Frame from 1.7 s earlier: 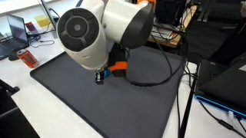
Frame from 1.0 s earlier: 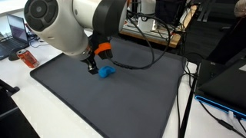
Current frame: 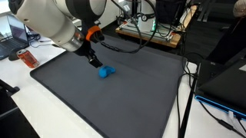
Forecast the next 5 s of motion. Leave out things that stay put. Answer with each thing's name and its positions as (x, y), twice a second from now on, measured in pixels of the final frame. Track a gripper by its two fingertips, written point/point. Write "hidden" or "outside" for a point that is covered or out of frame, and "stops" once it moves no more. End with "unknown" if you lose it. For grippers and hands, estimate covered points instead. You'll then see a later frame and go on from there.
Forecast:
gripper: (94, 53)/(100, 65) (92, 57)/(97, 67) (91, 61)/(94, 69) (91, 61)/(94, 68) (93, 59)/(97, 63) (97, 57)/(101, 59) (97, 57)/(101, 57) (95, 56)/(99, 56) (96, 54)/(101, 55) (96, 50)/(103, 53) (97, 47)/(107, 50)

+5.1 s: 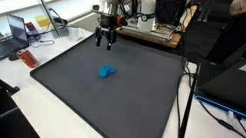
gripper: (98, 46)/(108, 50) (100, 47)/(110, 51) (107, 52)/(118, 55) (110, 56)/(121, 59) (111, 62)/(122, 66) (110, 64)/(120, 69) (107, 64)/(115, 70) (107, 64)/(115, 70) (108, 67)/(114, 71) (111, 70)/(112, 71) (111, 71)/(112, 72)

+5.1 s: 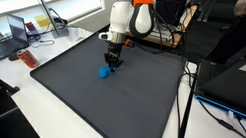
gripper: (110, 71)/(113, 72) (106, 64)/(115, 68) (105, 54)/(118, 57) (107, 46)/(120, 49) (111, 42)/(125, 48) (114, 45)/(128, 55) (117, 52)/(130, 64) (117, 59)/(127, 74) (115, 64)/(123, 79) (108, 68)/(117, 83) (100, 67)/(111, 79)

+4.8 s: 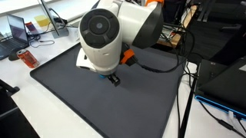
gripper: (103, 68)/(113, 81) (98, 66)/(109, 77) (96, 66)/(107, 74) (92, 69)/(102, 75) (82, 75)/(92, 79) (81, 75)/(93, 75) (85, 66)/(96, 64) (88, 63)/(100, 61) (91, 60)/(102, 58) (94, 56)/(105, 54) (98, 50)/(109, 48)

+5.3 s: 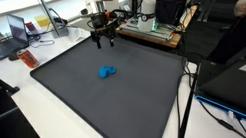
gripper: (100, 49)/(112, 47) (105, 48)/(117, 49) (109, 48)/(121, 50) (112, 48)/(124, 51) (115, 52)/(126, 57) (116, 54)/(125, 59) (115, 53)/(124, 59) (112, 53)/(121, 60) (114, 54)/(123, 62) (118, 54)/(127, 62) (114, 48)/(124, 56)

